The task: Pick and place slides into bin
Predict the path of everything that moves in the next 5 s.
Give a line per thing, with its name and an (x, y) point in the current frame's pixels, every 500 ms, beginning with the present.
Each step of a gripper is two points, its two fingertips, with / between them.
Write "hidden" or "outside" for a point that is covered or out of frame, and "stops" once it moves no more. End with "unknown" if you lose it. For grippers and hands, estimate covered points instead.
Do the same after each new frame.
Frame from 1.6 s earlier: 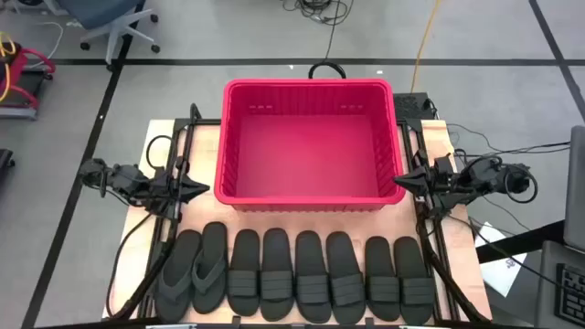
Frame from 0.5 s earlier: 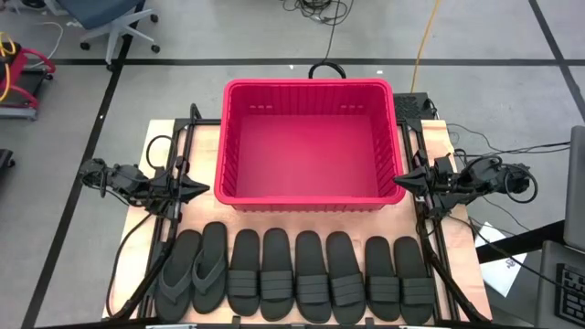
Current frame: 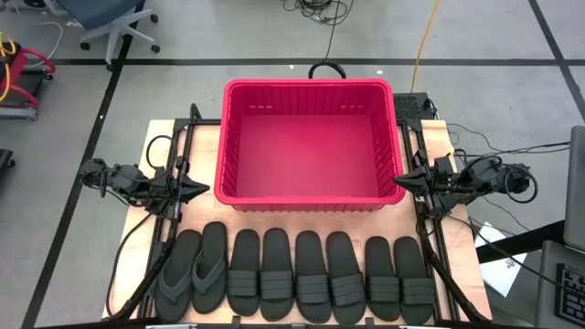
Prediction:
robot's left gripper: (209, 189)/(208, 190) (209, 189)/(208, 190) (209, 189)/(208, 190) (209, 189)/(208, 190) (209, 189)/(208, 190) (208, 188)/(208, 189) (196, 174)/(196, 175) (199, 171)/(199, 172) (203, 171)/(203, 172) stops
robot's right gripper: (393, 180)/(393, 180) (393, 180)/(393, 180) (393, 180)/(393, 180) (394, 174)/(394, 174) (398, 170)/(398, 170) (406, 160)/(406, 160) (400, 174)/(397, 165) (418, 237)/(414, 232) (426, 264)/(420, 254) (414, 277)/(408, 267) (415, 282)/(412, 272)

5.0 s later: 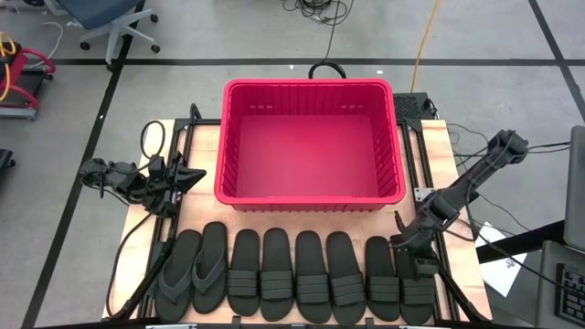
black slide sandal: (413, 280) (413, 280) (412, 278) (409, 275) (407, 272) (384, 206) (391, 149) (364, 129) (355, 138) (359, 150) (363, 151)
robot's left gripper: (205, 173)/(205, 174) (205, 173)/(205, 174) (205, 167)/(205, 168) (205, 167)/(205, 168) (205, 168)/(205, 168) (205, 168)/(205, 169) (205, 166)/(205, 167) (209, 164)/(209, 165) stops
robot's right gripper: (415, 282)/(412, 272) (417, 292)/(414, 284) (417, 290)/(417, 290) (421, 291)/(420, 291) (411, 285)/(411, 285) (384, 220)/(384, 220) (390, 165)/(390, 165) (364, 137)/(364, 137) (353, 151)/(353, 151) (360, 159)/(360, 158) (360, 157)/(360, 157)

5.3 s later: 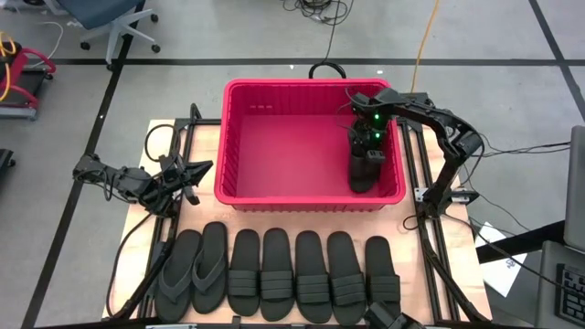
robot's left gripper: (213, 163)/(213, 164) (213, 163)/(213, 164) (213, 165)/(214, 166) (215, 168)/(215, 169) (215, 170)/(215, 171) (214, 169)/(214, 170) (210, 162)/(210, 162) (215, 183)/(215, 184) (219, 199)/(219, 200) (220, 194)/(220, 196) (224, 192)/(223, 194)
robot's right gripper: (363, 164)/(363, 164) (364, 164)/(364, 163) (367, 164)/(367, 157) (361, 147)/(362, 140) (359, 153)/(359, 153) (389, 217)/(389, 217) (415, 244)/(415, 244) (393, 266)/(393, 266) (389, 289)/(389, 289) (394, 283)/(393, 279) (391, 285)/(389, 274)

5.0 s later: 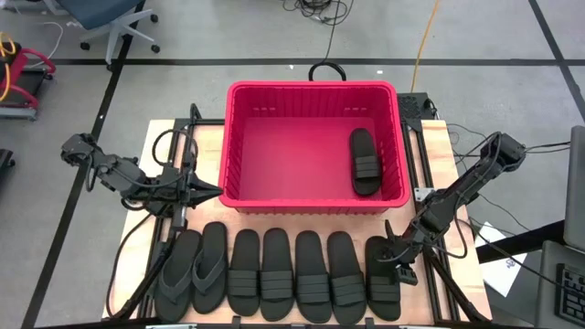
black slide sandal: (382, 278) (386, 283) (389, 293) (390, 285) (383, 204) (384, 179) (362, 164) (340, 149) (333, 145) (335, 150) (337, 155)
robot's left gripper: (224, 192)/(223, 194) (228, 195)/(228, 197) (228, 195)/(228, 196) (229, 193)/(229, 195) (232, 183)/(233, 184) (239, 172)/(239, 174) (236, 150)/(237, 152) (228, 141)/(229, 142) (226, 132)/(227, 133) stops
robot's right gripper: (391, 285)/(389, 274) (387, 287)/(385, 282) (397, 301)/(397, 301) (401, 292)/(401, 292) (393, 218)/(393, 218) (391, 194)/(391, 194) (349, 138)/(349, 137) (338, 149)/(337, 149) (337, 155)/(337, 154) (339, 160)/(339, 160) (342, 158)/(342, 157)

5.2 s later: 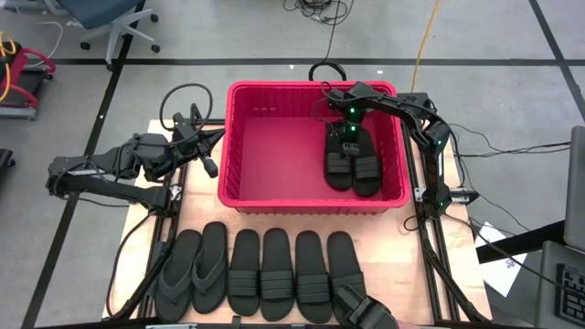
robot's left gripper: (225, 130)/(225, 131) (225, 130)/(226, 131) (211, 124)/(212, 125) (216, 140)/(217, 141) (218, 166)/(218, 167) (235, 187)/(235, 188) (284, 207)/(284, 208) (287, 215)/(287, 216) (275, 249)/(275, 251) (270, 259)/(270, 261) (270, 259)/(270, 261)
robot's right gripper: (343, 158)/(343, 156) (342, 154)/(341, 149) (318, 110)/(317, 109) (313, 156)/(313, 156) (317, 181)/(317, 181) (340, 192)/(340, 192) (377, 233)/(377, 233) (378, 260)/(378, 260) (350, 285)/(344, 273) (352, 291)/(347, 275) (354, 292)/(350, 279)

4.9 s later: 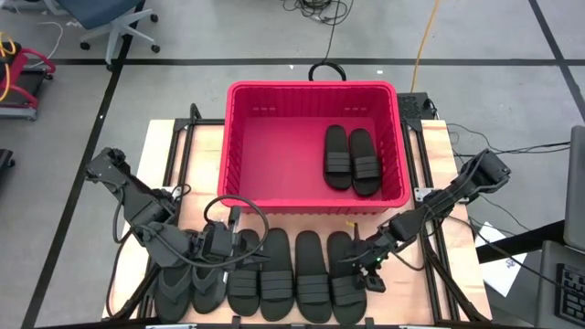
black slide sandal: (346, 278) (348, 279) (356, 283) (365, 260) (373, 198) (353, 163) (318, 147) (305, 141) (308, 147) (310, 152) (309, 155)
robot's left gripper: (270, 259)/(270, 261) (270, 259)/(269, 261) (270, 258)/(269, 260) (271, 255)/(271, 257) (281, 224)/(281, 225) (281, 215)/(281, 216) (232, 181)/(232, 183) (220, 168)/(220, 170) (216, 151)/(217, 153) (216, 146)/(216, 147) (216, 146)/(217, 147)
robot's right gripper: (356, 291)/(352, 277) (357, 294)/(354, 286) (359, 301)/(358, 301) (377, 293)/(377, 293) (387, 206)/(387, 205) (364, 189)/(364, 188) (317, 154)/(316, 154) (306, 146)/(306, 146) (313, 160)/(313, 160) stops

